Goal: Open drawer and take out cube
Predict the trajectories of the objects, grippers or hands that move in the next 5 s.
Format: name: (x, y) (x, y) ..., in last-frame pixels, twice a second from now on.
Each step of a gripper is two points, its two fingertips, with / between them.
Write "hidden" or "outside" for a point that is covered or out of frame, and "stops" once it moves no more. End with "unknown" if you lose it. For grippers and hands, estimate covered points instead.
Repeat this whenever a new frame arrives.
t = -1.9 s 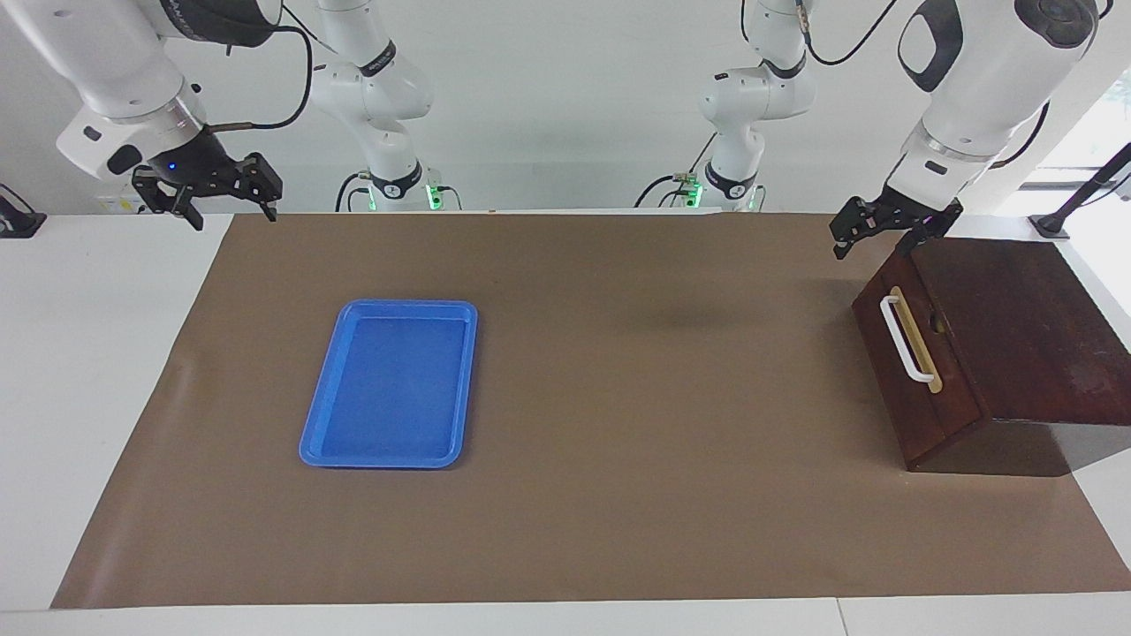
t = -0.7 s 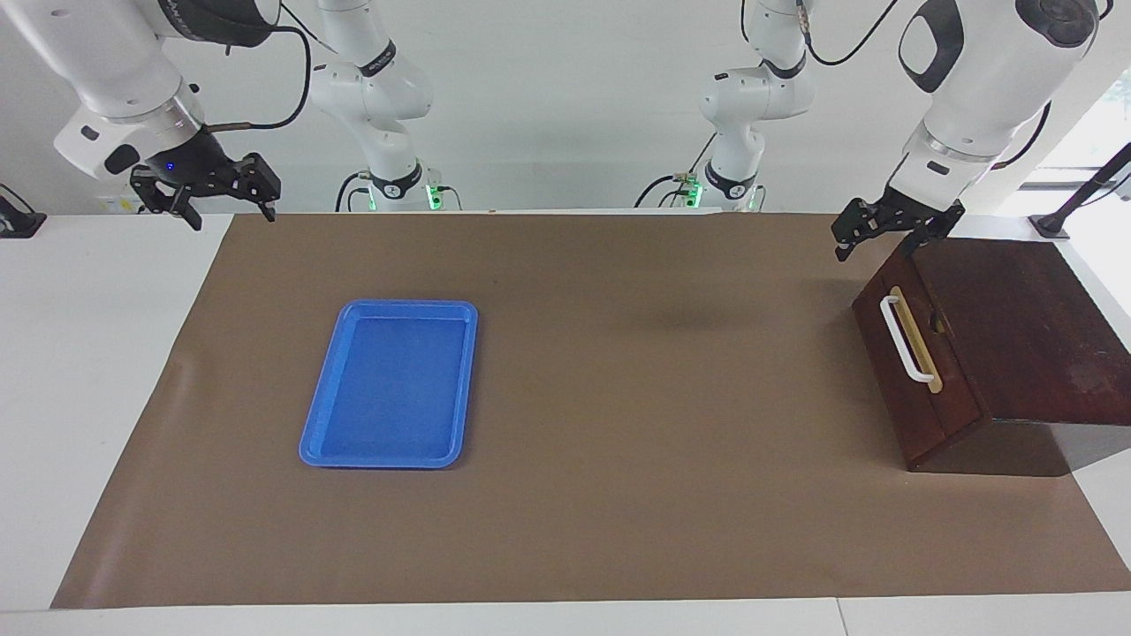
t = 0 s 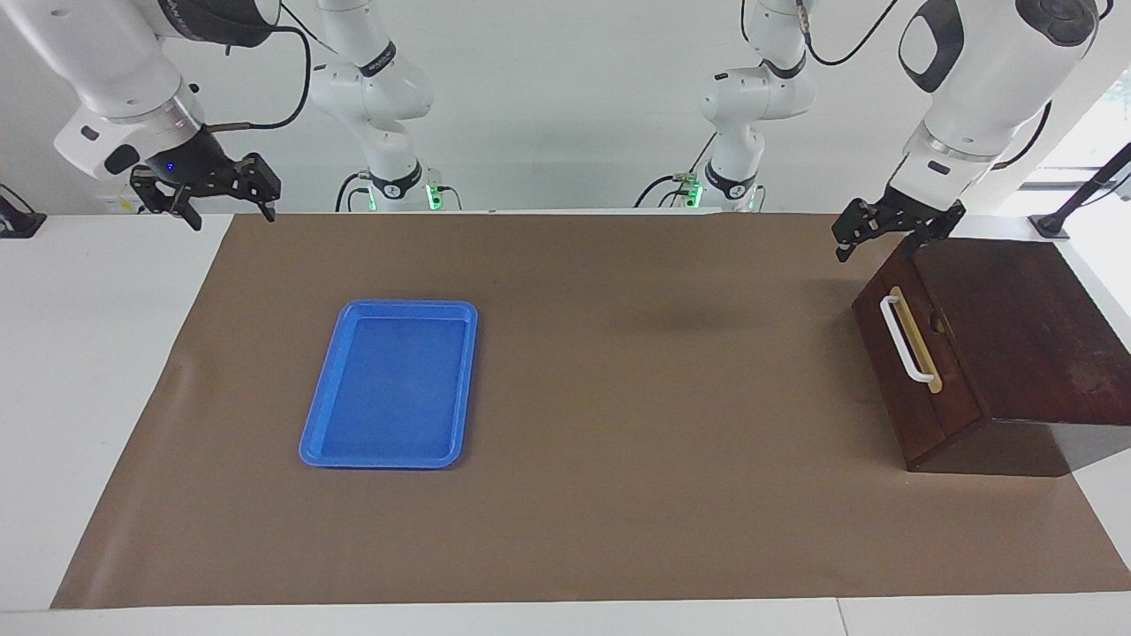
robot's left gripper: (845, 257)/(903, 254) (846, 259)/(905, 256) (855, 297)/(917, 290) (854, 327)/(915, 322) (848, 341)/(907, 337) (855, 344)/(913, 339) (866, 349)/(925, 341) (866, 355)/(925, 348) (867, 358)/(926, 350) (875, 370)/(937, 362) (867, 374)/(927, 367)

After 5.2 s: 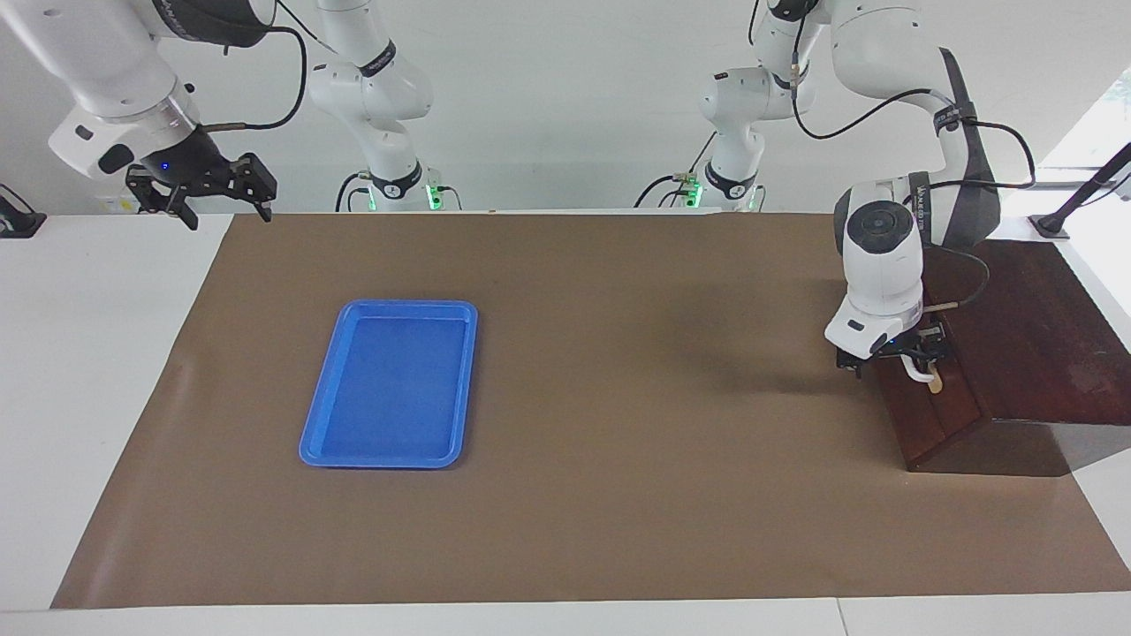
wooden drawer with white handle: (983, 348) (983, 348) (983, 348) (983, 348) (983, 348) (974, 348) (952, 348) (936, 348) (922, 348) (914, 348) (906, 348)
yellow cube: hidden hidden hidden hidden hidden (944, 329) (924, 329) (908, 329) (894, 329) (886, 329) (877, 329)
robot's left gripper: (864, 374)/(924, 368) (857, 375)/(917, 369) (862, 375)/(922, 367) (867, 378)/(922, 362) (860, 378)/(915, 362) (849, 379)/(904, 365) (826, 380)/(881, 367) (809, 379)/(864, 368) (794, 378)/(849, 369) (787, 377)/(842, 369) (781, 376)/(836, 368)

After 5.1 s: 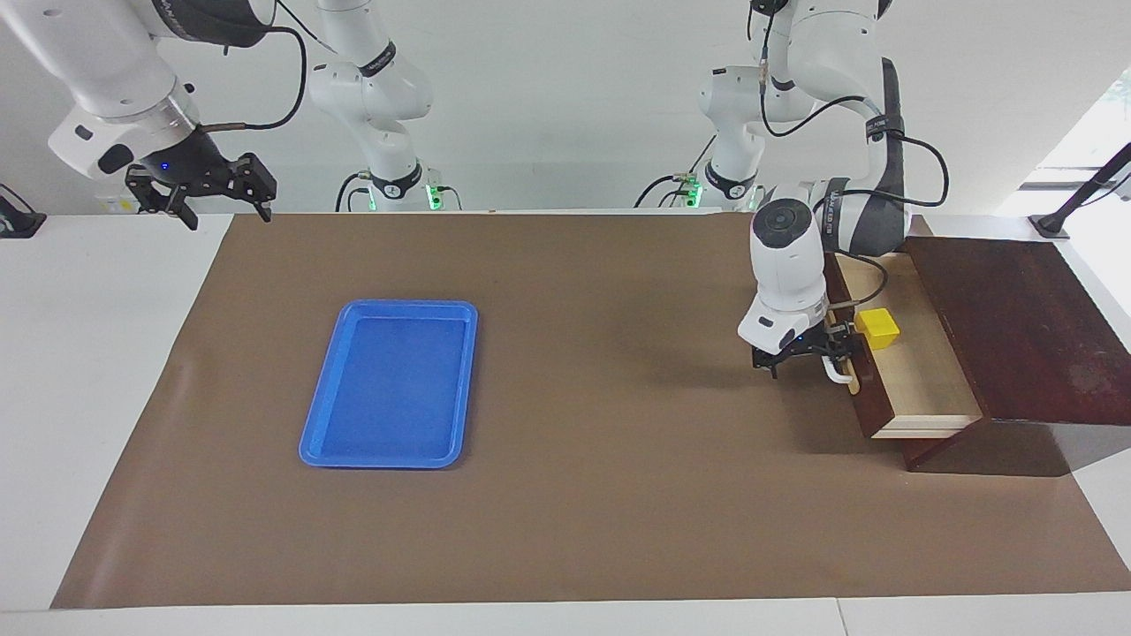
robot's left gripper: (779, 375)/(834, 368) (776, 374)/(831, 366) (788, 368)/(844, 359) (799, 355)/(858, 342) (831, 327)/(890, 309) (889, 325)/(923, 292) (912, 341)/(906, 295) (933, 334)/(910, 289) (928, 347)/(895, 303) (916, 347)/(880, 306) (911, 346)/(876, 305)
robot's right gripper: (196, 224)/(264, 217) (196, 224)/(264, 217) (191, 228)/(261, 221) (182, 227)/(251, 221) (174, 227)/(242, 221) (176, 227)/(244, 221) (190, 231)/(256, 228) (241, 230)/(300, 237) (296, 234)/(343, 249) (319, 231)/(360, 250) (331, 244)/(368, 266)

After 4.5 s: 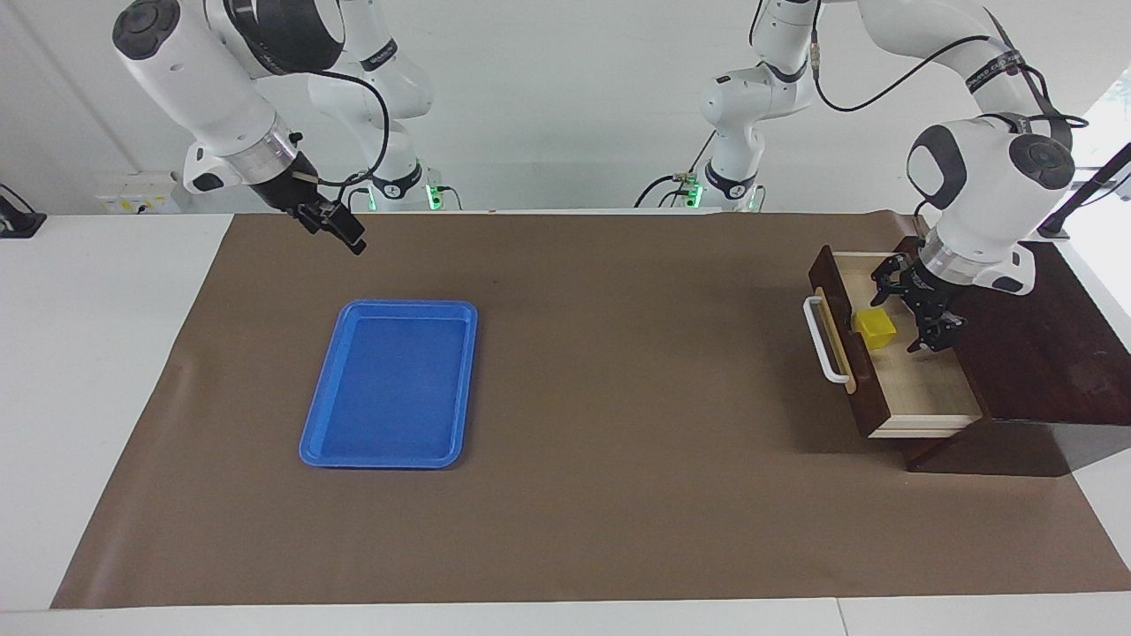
yellow cube: (873, 329) (873, 329) (873, 329) (873, 329) (871, 327) (878, 322) (864, 299) (766, 295) (668, 292) (650, 306) (661, 312)
robot's left gripper: (916, 348)/(881, 306) (912, 346)/(877, 305) (904, 344)/(871, 303) (900, 343)/(869, 303) (891, 336)/(873, 312) (901, 332)/(882, 308) (909, 304)/(889, 276) (779, 309)/(772, 280) (669, 307)/(668, 278) (669, 321)/(667, 293) (683, 328)/(676, 299)
robot's right gripper: (317, 230)/(358, 249) (328, 243)/(365, 264) (369, 262)/(401, 288) (385, 271)/(415, 298) (385, 271)/(415, 298) (392, 270)/(420, 298) (415, 268)/(440, 297) (466, 269)/(487, 300) (528, 267)/(545, 301) (551, 264)/(564, 302) (565, 261)/(571, 303)

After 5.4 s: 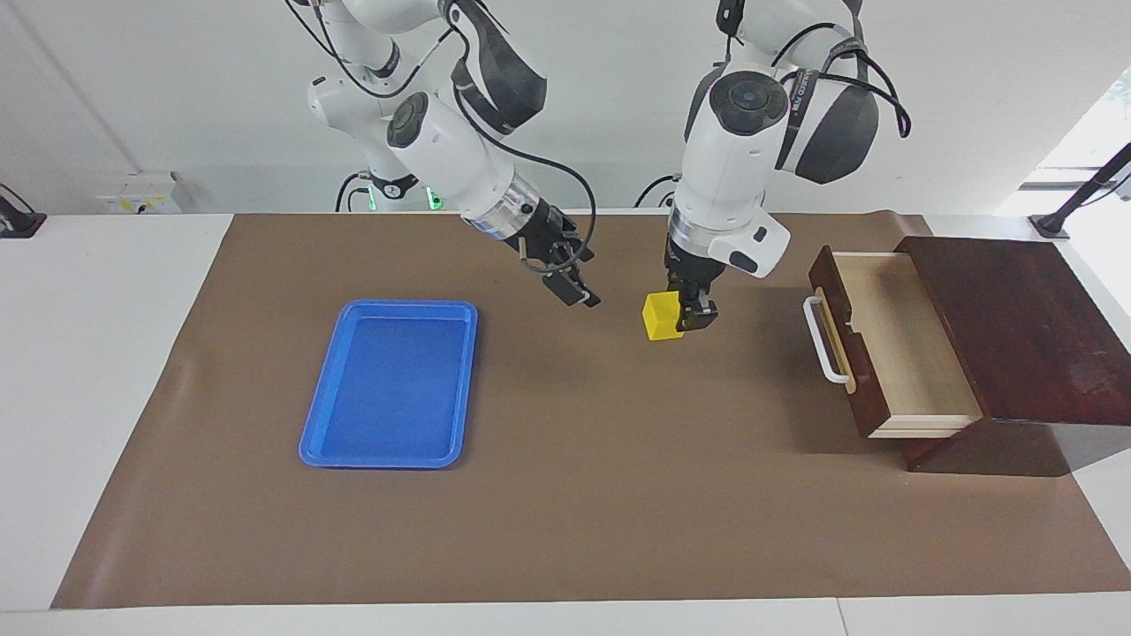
robot's right gripper: (591, 261)/(597, 302) (615, 260)/(622, 301) (617, 270)/(630, 312) (632, 292)/(650, 337) (636, 292)/(654, 337) (645, 289)/(662, 335) (642, 297)/(661, 341) (641, 297)/(655, 344) (645, 293)/(661, 337) (651, 288)/(667, 332) (658, 304)/(666, 332)

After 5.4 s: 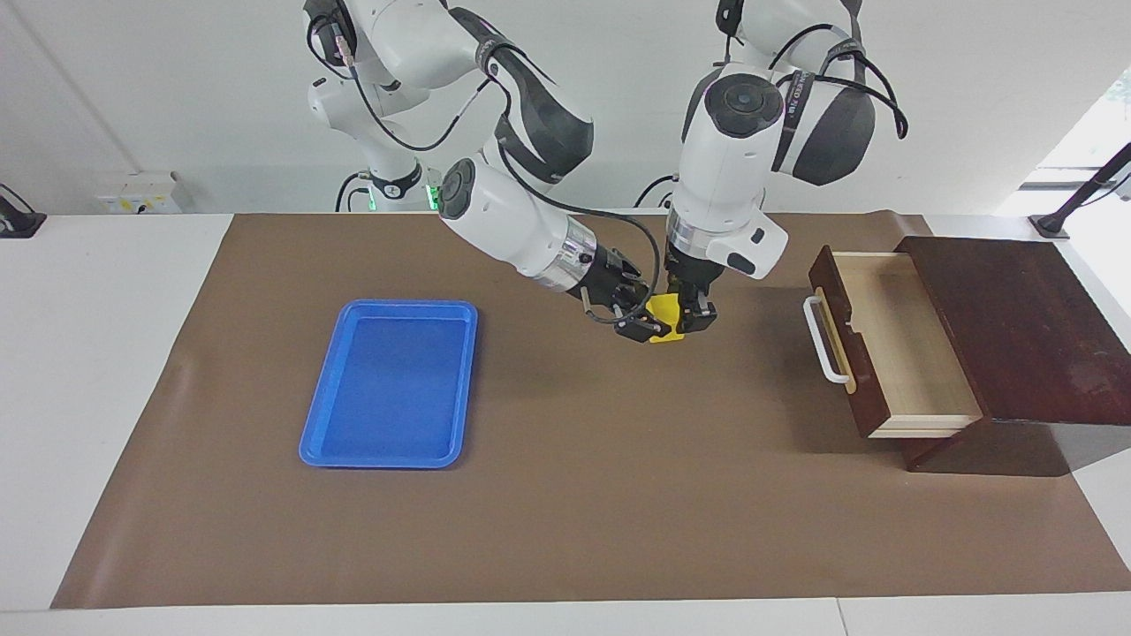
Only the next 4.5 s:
yellow cube: (664, 318) (664, 318) (668, 315) (663, 317) (587, 357) (503, 395) (429, 409) (415, 403) (422, 405) (427, 411)
robot's left gripper: (685, 330)/(675, 302) (685, 330)/(675, 302) (688, 335)/(674, 293) (691, 337)/(673, 288) (701, 339)/(681, 290) (756, 352)/(736, 301) (776, 378)/(756, 330) (798, 372)/(780, 329) (803, 371)/(785, 328) (838, 372)/(819, 330)
robot's right gripper: (658, 304)/(666, 332) (658, 304)/(666, 332) (662, 300)/(671, 327) (661, 302)/(669, 330) (615, 335)/(615, 366) (499, 380)/(490, 415) (429, 397)/(422, 429) (418, 389)/(415, 419) (416, 394)/(412, 423) (428, 399)/(424, 427)

